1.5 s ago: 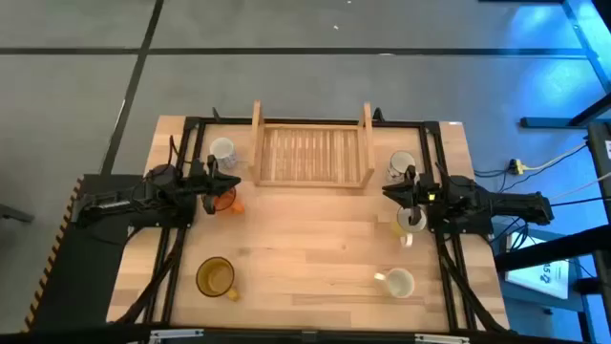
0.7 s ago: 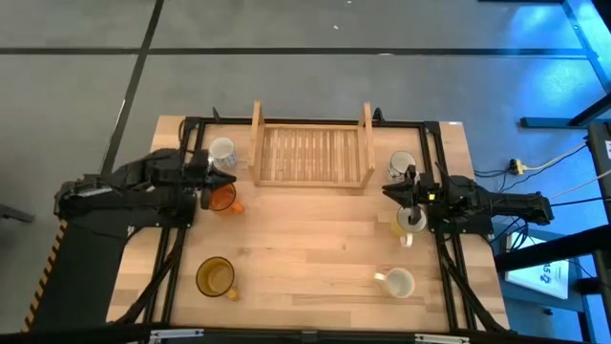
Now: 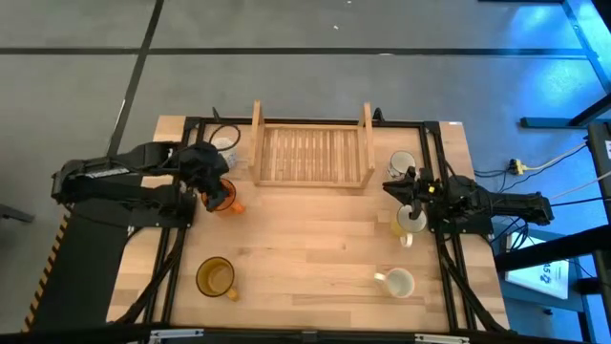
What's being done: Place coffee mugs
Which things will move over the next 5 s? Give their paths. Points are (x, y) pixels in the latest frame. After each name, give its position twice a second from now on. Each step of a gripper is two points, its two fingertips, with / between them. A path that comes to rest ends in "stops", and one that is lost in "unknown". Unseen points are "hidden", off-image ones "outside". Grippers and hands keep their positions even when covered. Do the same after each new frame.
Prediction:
orange mug: (225, 201) (225, 201) (225, 201) (225, 201) (227, 201) (240, 199) (262, 173) (281, 143) (284, 134) (284, 135) (291, 129)
robot's left gripper: (229, 194)/(230, 196) (219, 203)/(221, 211) (221, 206)/(223, 214) (223, 205)/(225, 212) (221, 207)/(221, 208) (230, 211)/(230, 212) (254, 181)/(254, 182) (273, 151)/(273, 152) (276, 138)/(275, 139) (274, 142)/(274, 143) (284, 134)/(283, 135)

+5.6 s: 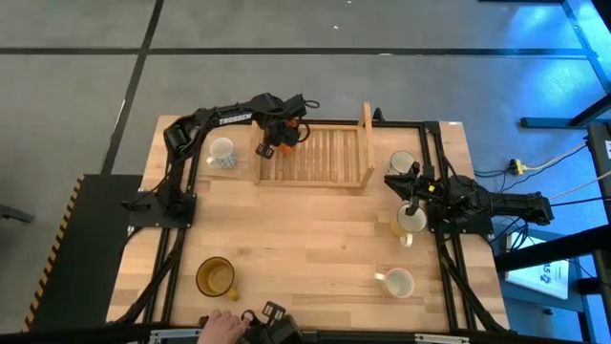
robot's left gripper: (277, 142)/(277, 143) (273, 140)/(273, 141) (274, 135)/(271, 140) (280, 136)/(278, 142) (285, 153)/(285, 160) (271, 177)/(271, 184) (245, 194)/(244, 201) (249, 203)/(249, 212) (230, 231)/(230, 241) (206, 254)/(209, 264) (207, 257)/(211, 265)
robot's right gripper: (384, 180)/(385, 178) (384, 180)/(385, 178) (384, 181)/(385, 178) (384, 180)/(385, 178) (387, 177)/(387, 175) (375, 172)/(375, 169) (325, 179)/(326, 176) (303, 203)/(304, 199) (314, 230)/(314, 226) (324, 232)/(324, 228) (324, 232)/(324, 228)

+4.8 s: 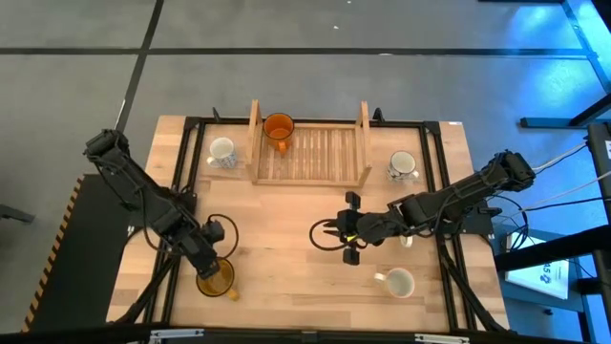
mustard mug with dark rim: (217, 277) (217, 277) (236, 259) (258, 247) (280, 235) (293, 228) (293, 228) (293, 228) (293, 228) (294, 227) (301, 211)
robot's left gripper: (206, 256)/(210, 264) (212, 258)/(214, 263) (239, 243)/(240, 244) (278, 214)/(278, 215) (295, 215)/(295, 217) (296, 212)/(296, 217) (287, 211)/(287, 217) (243, 209)/(244, 215) (240, 205)/(241, 211) stops
robot's right gripper: (324, 232)/(324, 228) (324, 230)/(324, 226) (324, 227)/(324, 223) (333, 228)/(335, 225) (336, 228)/(342, 218) (335, 229)/(342, 217) (328, 230)/(334, 219) (309, 223)/(318, 213) (303, 226)/(314, 219) (305, 225)/(310, 222) (311, 202)/(311, 202)

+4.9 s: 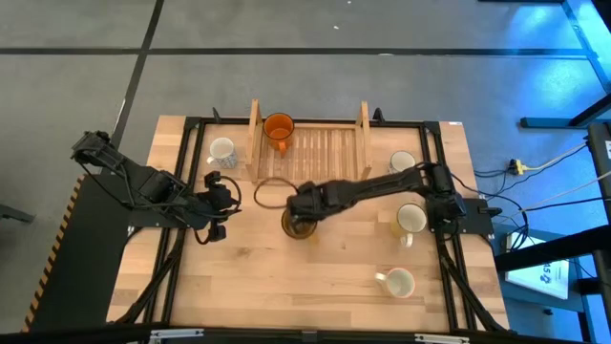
mustard mug with dark rim: (300, 223) (307, 163) (311, 138) (308, 137) stops
robot's right gripper: (310, 211)/(310, 211) (318, 154)/(319, 154) (325, 128)/(325, 128) (319, 133)/(320, 133) (321, 130)/(322, 130) (320, 130)/(322, 130) (317, 128)/(324, 128) (324, 130)/(334, 126) (306, 170)/(312, 160) (331, 184)/(338, 173) (374, 207)/(383, 203)

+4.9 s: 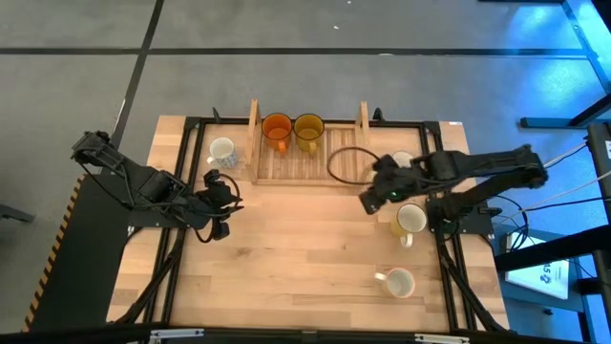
yellow and white mug: (409, 223) (409, 223) (410, 223) (411, 224) (375, 220) (353, 184) (334, 140) (342, 130) (348, 133) (346, 134) (343, 135)
robot's right gripper: (365, 198)/(374, 193) (392, 221)/(403, 218) (393, 228)/(403, 225) (396, 227)/(397, 226) (362, 222)/(362, 221) (332, 188)/(332, 188) (331, 140)/(331, 140) (337, 129)/(338, 129) (338, 137)/(338, 137) (337, 138)/(337, 138) (334, 142)/(334, 142)

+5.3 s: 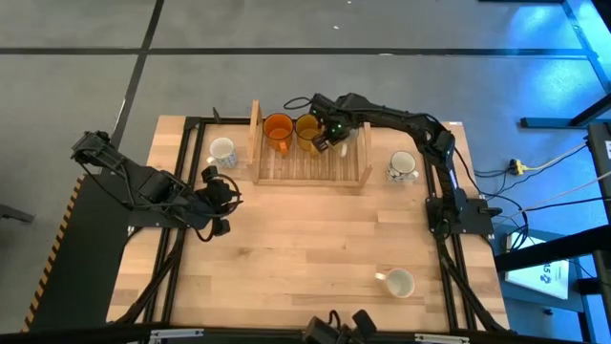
robot's right gripper: (334, 140)/(335, 139) (330, 137)/(335, 134) (322, 153)/(328, 147) (365, 178)/(372, 174) (397, 175)/(404, 172) (413, 169)/(420, 165) (414, 175)/(420, 170) (411, 173)/(419, 167) (406, 176)/(416, 166) (402, 183)/(411, 174) (405, 175)/(406, 174)

